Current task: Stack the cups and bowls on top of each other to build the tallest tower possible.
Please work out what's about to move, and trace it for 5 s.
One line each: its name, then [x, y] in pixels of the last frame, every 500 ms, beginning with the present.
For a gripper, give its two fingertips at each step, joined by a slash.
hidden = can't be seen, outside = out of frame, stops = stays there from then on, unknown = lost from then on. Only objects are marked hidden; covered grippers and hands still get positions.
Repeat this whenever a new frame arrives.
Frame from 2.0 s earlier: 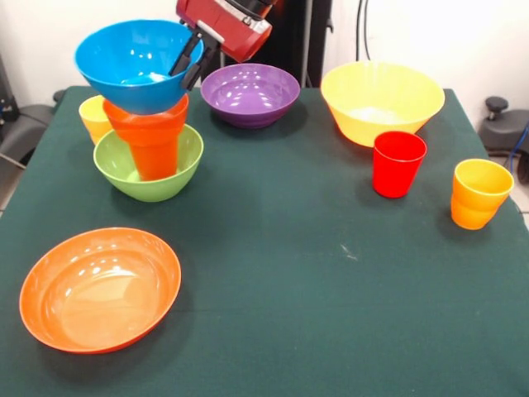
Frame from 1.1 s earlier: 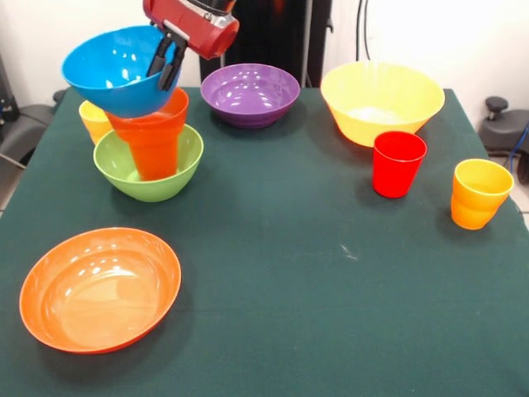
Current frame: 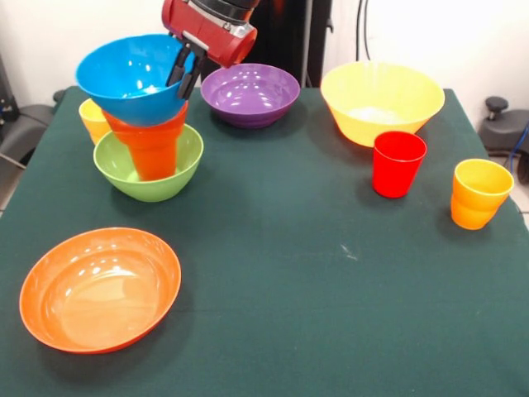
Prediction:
blue bowl: [136, 79] [137, 79] [138, 79] [142, 80] [147, 82] [149, 80] [140, 76] [138, 75] [138, 76] [145, 83] [145, 83]
gripper: [177, 95]/[177, 95] [178, 96]/[178, 96] [178, 96]/[178, 96] [181, 98]/[181, 98] [187, 103]/[187, 103] [193, 102]/[193, 102] [181, 98]/[181, 98] [178, 97]/[178, 97] [178, 98]/[178, 98] [191, 109]/[165, 91] [191, 108]/[165, 90]

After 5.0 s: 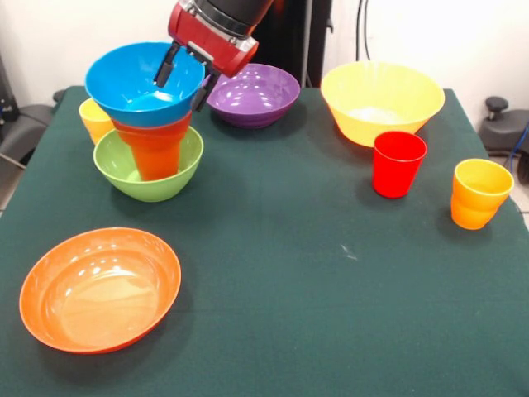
gripper: [191, 108]/[165, 90] [190, 107]/[164, 88] [189, 100]/[162, 81] [189, 94]/[161, 75] [193, 89]/[164, 70] [200, 101]/[169, 81] [214, 136]/[180, 118] [231, 173]/[196, 159] [262, 204]/[225, 195] [276, 267]/[238, 264] [287, 301]/[247, 303]

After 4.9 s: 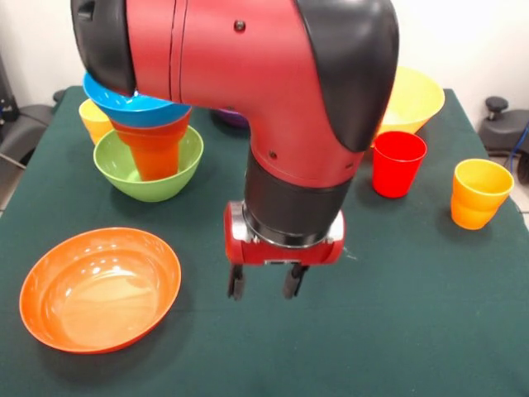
gripper: [285, 298]/[245, 299] [291, 306]/[248, 308] [269, 309]/[226, 310] [202, 307]/[157, 306] [161, 282]/[116, 279] [167, 275]/[126, 273] [169, 273]/[131, 272] [171, 270]/[134, 270] [193, 275]/[156, 276] [212, 277]/[175, 279] [223, 272]/[189, 275]

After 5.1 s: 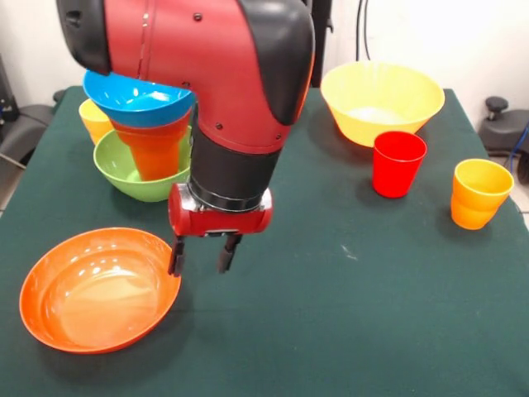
wide shallow orange bowl: [100, 290] [100, 290] [100, 290] [100, 290] [100, 290] [100, 290] [100, 290] [100, 290] [100, 290] [91, 279] [96, 270]
gripper: [217, 271]/[183, 273] [189, 265]/[155, 265] [162, 261]/[128, 259] [166, 269]/[131, 267] [184, 266]/[150, 265] [197, 259]/[165, 258] [198, 261]/[167, 257] [188, 267]/[158, 262] [184, 265]/[157, 261] [160, 263]/[160, 263] [167, 259]/[167, 259]

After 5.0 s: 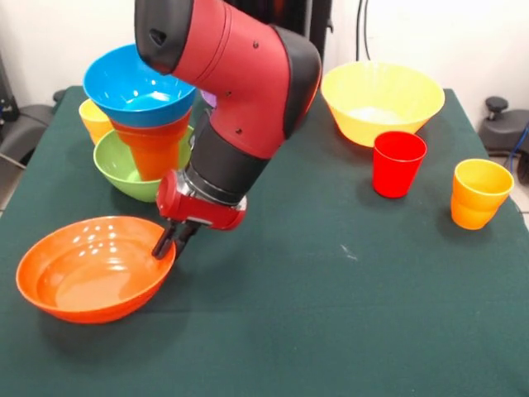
wide shallow orange bowl: [96, 270] [91, 229] [77, 176] [98, 116] [107, 58] [111, 52] [124, 59] [133, 60] [135, 59] [135, 57] [141, 54]
gripper: [167, 259]/[167, 259] [166, 226]/[166, 226] [157, 180]/[157, 180] [183, 123]/[183, 123] [197, 51]/[197, 51] [192, 45]/[192, 45] [200, 60]/[200, 60] [204, 60]/[204, 60] [205, 59]/[205, 59] [206, 56]/[206, 56] [211, 54]/[211, 54]

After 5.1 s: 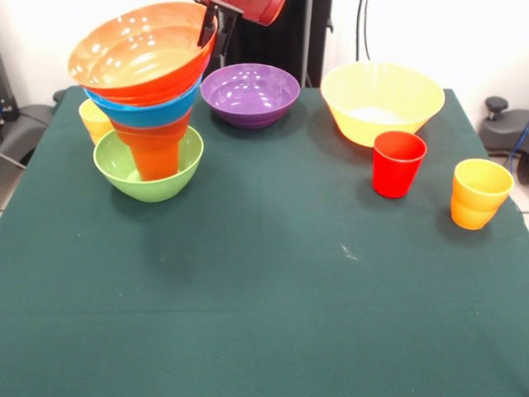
wide shallow orange bowl: [143, 54] [152, 51] [148, 44] [142, 40] [138, 46] [133, 55] [135, 57] [136, 57] [136, 57] [137, 60] [140, 70]
gripper: [212, 54]/[212, 54] [218, 52]/[218, 52] [215, 43]/[215, 43] [205, 39]/[205, 39] [202, 42]/[202, 42] [199, 55]/[199, 55] [199, 58]/[199, 58] [200, 58]/[200, 58] [201, 58]/[201, 58] [201, 61]/[201, 61] [202, 75]/[202, 75]

